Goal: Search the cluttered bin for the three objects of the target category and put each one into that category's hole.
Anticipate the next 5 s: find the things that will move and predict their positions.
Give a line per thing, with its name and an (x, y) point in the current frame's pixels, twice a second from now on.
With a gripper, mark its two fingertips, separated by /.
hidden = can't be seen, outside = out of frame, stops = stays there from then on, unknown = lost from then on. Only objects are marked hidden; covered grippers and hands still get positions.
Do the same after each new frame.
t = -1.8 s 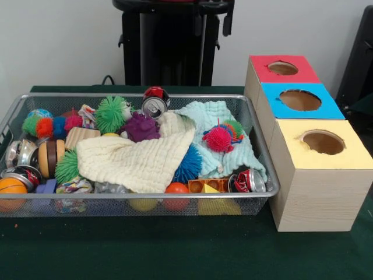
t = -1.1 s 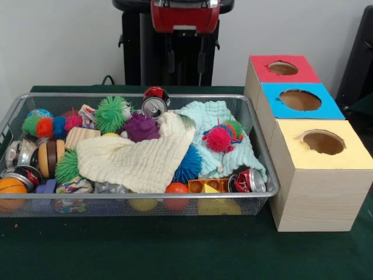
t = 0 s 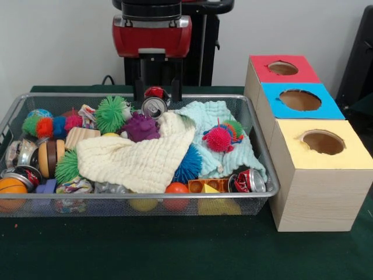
gripper: (169, 102)/(141, 102) (166, 118)/(137, 118) (190, 164)/(162, 165) (198, 181)/(172, 183) (184, 173)/(158, 175) (158, 169)/(133, 170) (110, 179)/(85, 178) (80, 184)/(55, 183) (69, 177)/(44, 175) (72, 183)/(48, 182) (80, 184)/(56, 184)

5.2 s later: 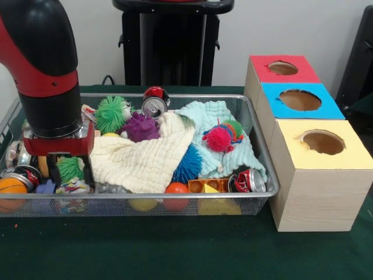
crumpled colorful paper: (73, 195) (73, 195) (73, 195) (73, 195) (73, 195) (73, 195) (73, 195) (71, 195) (68, 195) (67, 196) (64, 196)
gripper: (82, 183)/(58, 184) (95, 183)/(71, 185) (96, 189)/(71, 191) (98, 192)/(73, 194) (96, 196)/(71, 198) (96, 196)/(71, 198) (94, 195)/(69, 196) (84, 191)/(59, 191) (75, 187)/(52, 187) (76, 190)/(53, 190) (73, 191)/(49, 190)

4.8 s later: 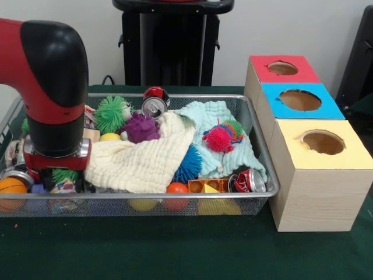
crumpled colorful paper: (64, 196) (63, 196) (63, 199) (63, 203) (67, 201) (77, 189) (89, 154) (101, 126) (132, 98) (175, 85) (234, 85)
cream cloth: (140, 157) (140, 157) (140, 157) (140, 157) (140, 157) (142, 155) (148, 152) (146, 156) stops
gripper: (73, 191)/(50, 190) (73, 190)/(50, 190) (62, 195)/(60, 195) (65, 208)/(65, 208) (65, 208)/(65, 208) (78, 184)/(78, 184) (92, 140)/(92, 140) (96, 116)/(96, 116) (129, 86)/(129, 86) (164, 69)/(164, 69) (237, 70)/(237, 70)

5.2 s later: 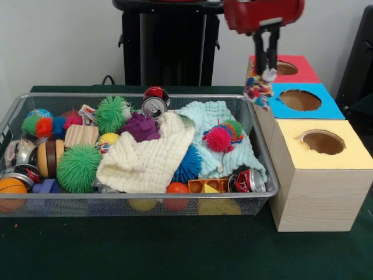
crumpled colorful paper: (260, 87) (312, 100) (318, 124) (313, 142) (316, 149) (319, 151) (321, 149) (323, 146) (320, 150) hidden hidden
gripper: (245, 71)/(245, 71) (304, 84)/(304, 84) (327, 102)/(327, 102) (322, 126)/(322, 126) (320, 147)/(320, 147) (327, 156)/(327, 156) (327, 155)/(327, 155) (329, 151)/(329, 151) (321, 153)/(321, 153) (308, 164)/(308, 164) (303, 165)/(303, 165)

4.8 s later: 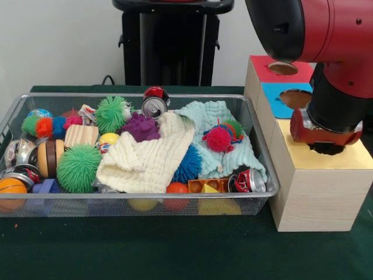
crumpled colorful paper: hidden hidden hidden hidden hidden hidden (315, 155) (316, 150) (320, 144) (321, 148) hidden
gripper: (303, 165)/(303, 165) (315, 166)/(299, 166) (315, 166)/(299, 166) (315, 166)/(299, 166) (306, 166)/(303, 166) (304, 167)/(304, 167) (303, 162)/(303, 162) (312, 150)/(312, 150) (310, 148)/(310, 148) (315, 146)/(311, 146) (333, 142)/(309, 142)

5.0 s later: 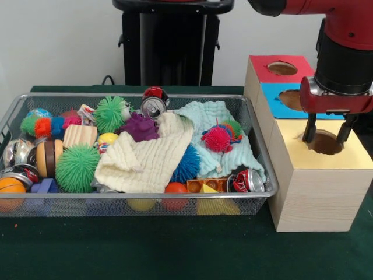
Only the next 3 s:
gripper: (333, 142)/(309, 142) (332, 143)/(308, 143) (312, 134)/(287, 134) (228, 124)/(203, 121) (171, 128)/(146, 123) (147, 141)/(123, 138) (128, 134)/(105, 133)

